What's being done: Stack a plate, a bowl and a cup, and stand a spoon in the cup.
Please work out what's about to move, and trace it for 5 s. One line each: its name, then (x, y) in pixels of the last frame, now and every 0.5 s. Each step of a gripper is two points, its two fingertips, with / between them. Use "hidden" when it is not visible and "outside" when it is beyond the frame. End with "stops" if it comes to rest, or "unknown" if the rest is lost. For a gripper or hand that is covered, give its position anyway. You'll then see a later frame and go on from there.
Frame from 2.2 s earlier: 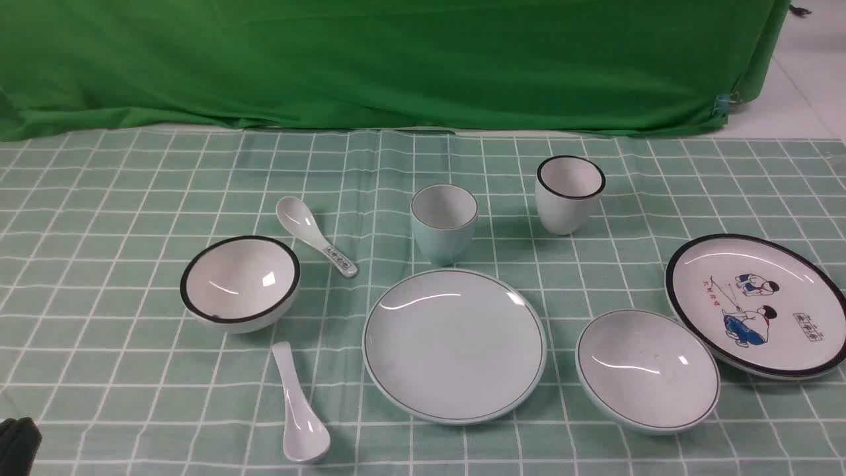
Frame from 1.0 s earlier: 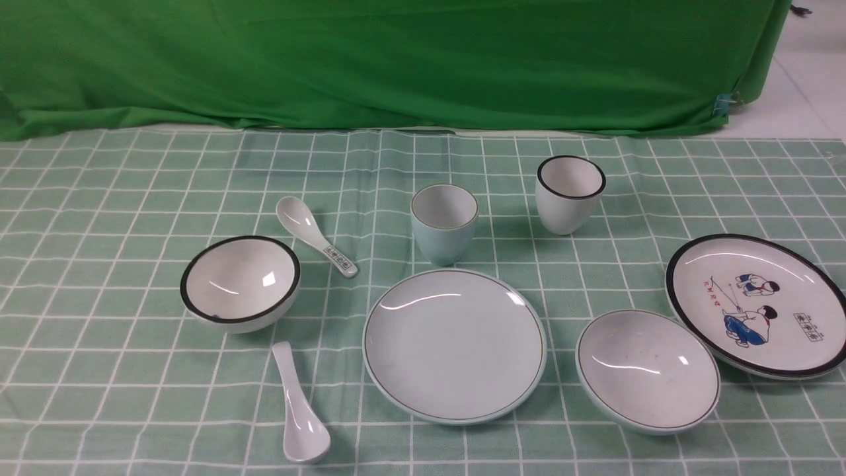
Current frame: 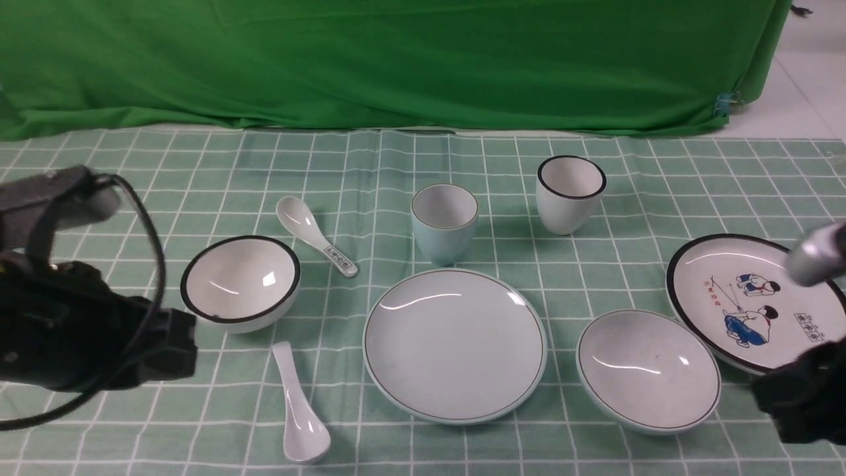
pale blue shallow bowl: (648, 372) (648, 372) (668, 360) (562, 332) (476, 311) (470, 317) (465, 323) stops
pale blue cup: (444, 223) (444, 223) (444, 223) (444, 223) (444, 223) (444, 223) (445, 223) (459, 206) (504, 190) (482, 276) (472, 309)
robot's left gripper: (199, 364)/(199, 364) (222, 399)/(222, 399) (221, 399)/(221, 399) (220, 398)/(220, 398) (203, 400)/(204, 401) (201, 400)/(202, 400) (193, 398)/(194, 399) (189, 400)/(190, 400) (196, 388)/(197, 388) stops
robot's right gripper: (734, 391)/(760, 378) (607, 406)/(650, 376) (605, 389)/(612, 383) (482, 292)/(488, 286) (424, 346)/(434, 336) (371, 263)/(414, 228) (407, 224)/(445, 198) (426, 222)/(432, 217) (450, 229)/(457, 222) (432, 315)/(439, 308) (426, 333)/(454, 309)

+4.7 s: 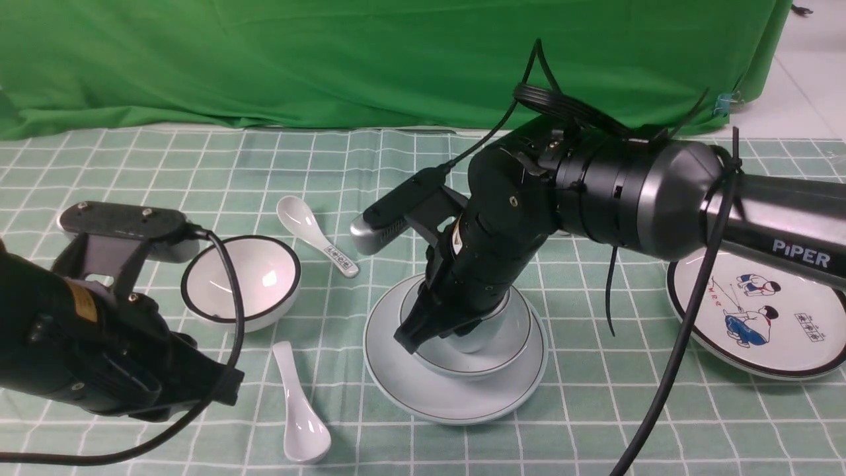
plain white ceramic spoon: (301, 405) (301, 405) (301, 405) (297, 408) (331, 353) (454, 217) (485, 216) (482, 253) (480, 267) stops
robot's left gripper: (196, 388)/(197, 388) (208, 393)/(209, 394) (255, 378)/(269, 377) (263, 378)/(302, 370) (304, 330)/(317, 330) (477, 132)/(490, 135) (506, 175)/(517, 180) (495, 192)/(519, 203) (397, 194)/(400, 196) (216, 341)/(216, 341) (180, 393)/(181, 394)
robot's right gripper: (437, 324)/(443, 318) (435, 299)/(476, 262) (791, 155)/(795, 153) outside outside outside outside outside outside outside outside

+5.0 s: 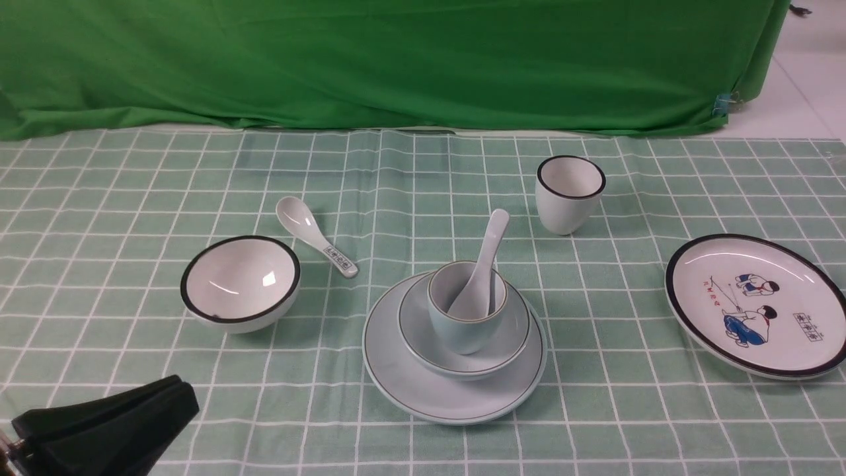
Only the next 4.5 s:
robot's left gripper: (180, 393)/(181, 394) (159, 382)/(160, 382) (10, 398)/(11, 398) (34, 433)/(36, 433) stops

